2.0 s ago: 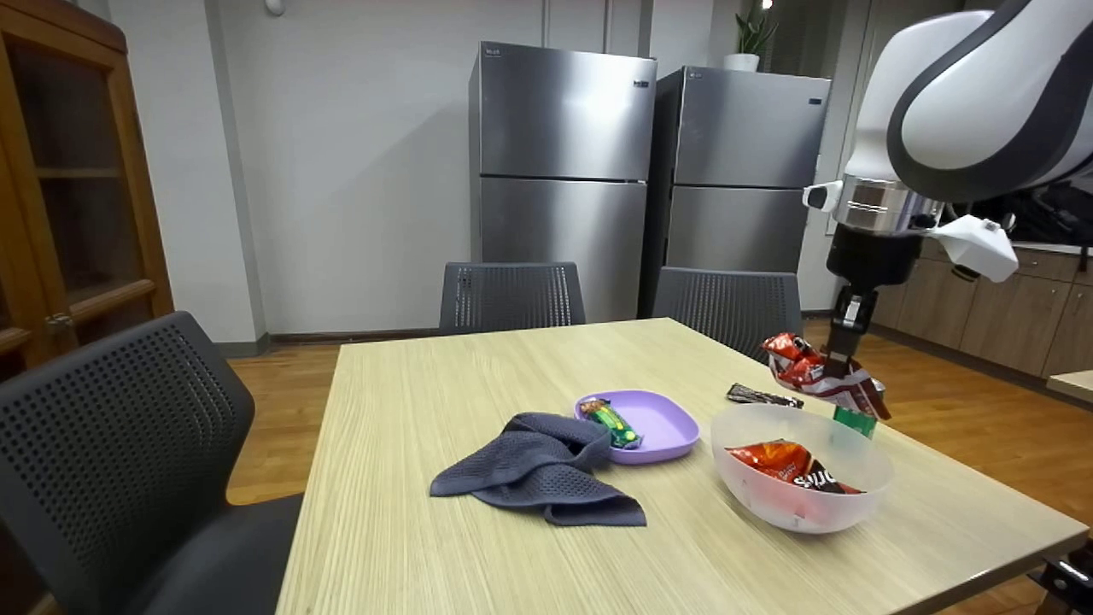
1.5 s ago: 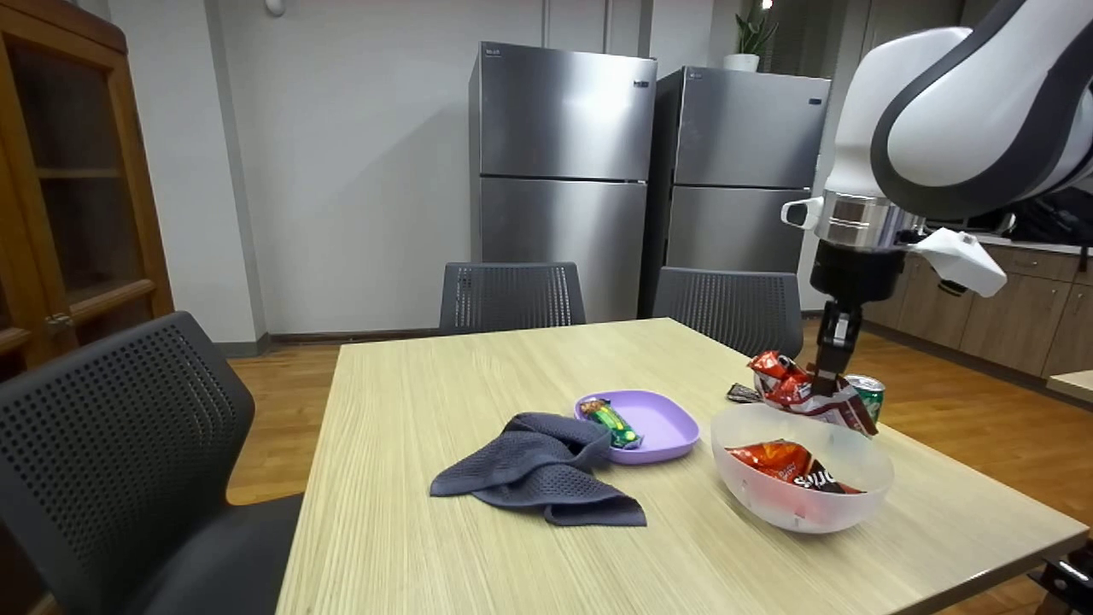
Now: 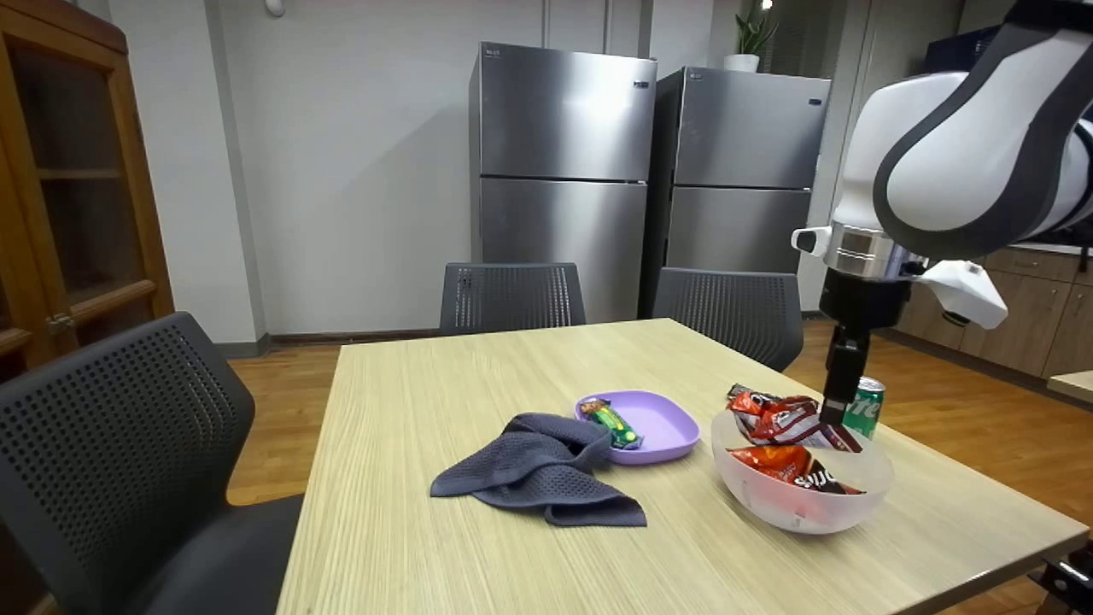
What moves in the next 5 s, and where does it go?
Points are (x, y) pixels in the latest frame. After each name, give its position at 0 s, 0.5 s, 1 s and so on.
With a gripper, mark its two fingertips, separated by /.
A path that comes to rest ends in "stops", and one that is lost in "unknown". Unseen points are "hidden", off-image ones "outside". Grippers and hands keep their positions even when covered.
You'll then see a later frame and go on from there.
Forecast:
gripper: (832, 387)/(831, 422) (840, 361)/(833, 393) (827, 342)/(816, 371) (814, 345)/(800, 371) (799, 351)/(786, 373) (789, 359)/(776, 379) (781, 371)/(769, 391) (774, 384)/(762, 404) (768, 392)/(757, 409) (763, 402)/(759, 407) (765, 395)/(763, 398)

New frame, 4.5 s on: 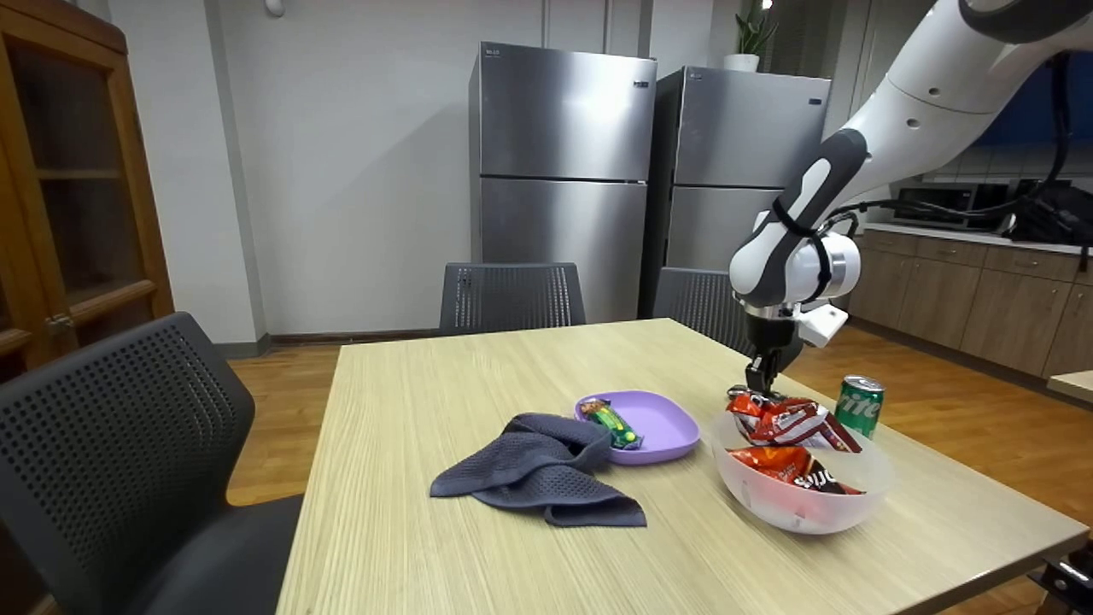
dark brown candy bar: (763, 398) (767, 388) (770, 369) (749, 362) (706, 359) (682, 360) (668, 364) (655, 369) (643, 382) (640, 399) (648, 412)
gripper: (763, 402)/(760, 407) (765, 394)/(763, 397) (771, 376)/(769, 378) (750, 368)/(747, 369) (705, 367)/(701, 367) (678, 370)/(672, 370) (669, 372)/(663, 372) (654, 376)/(648, 376) (643, 389)/(636, 389) (640, 408)/(634, 408) (648, 421)/(642, 421)

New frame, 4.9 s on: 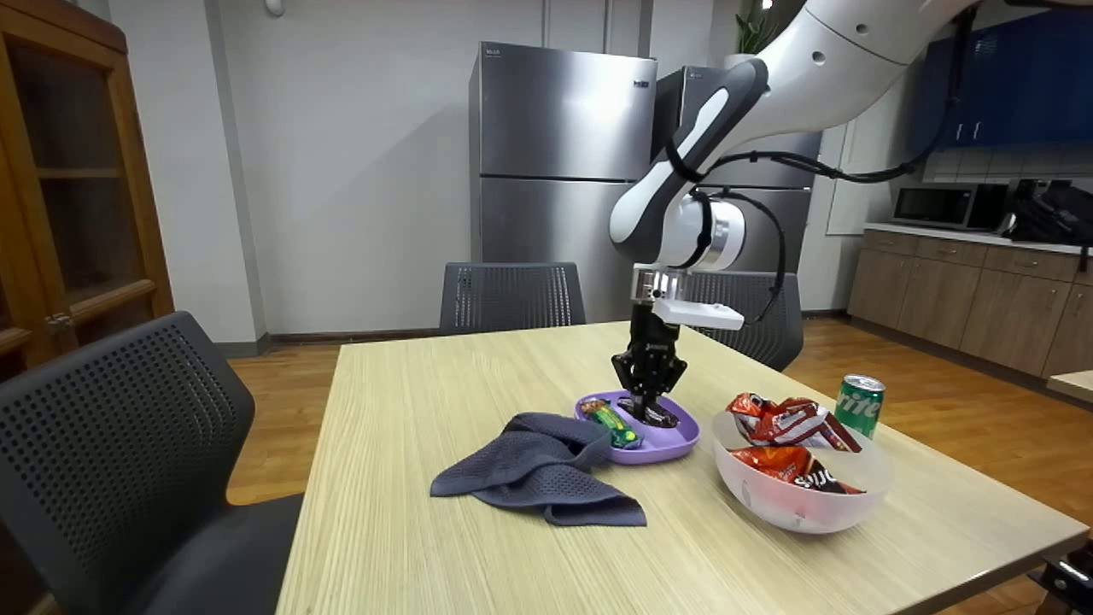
gripper: (647, 420)/(641, 420) (653, 422)/(642, 422) (667, 405)/(632, 407) (683, 378)/(643, 383) (716, 355)/(681, 369) (747, 349)/(719, 369) (775, 347)/(747, 368) (805, 346)/(776, 367) (814, 347)/(785, 368) stops

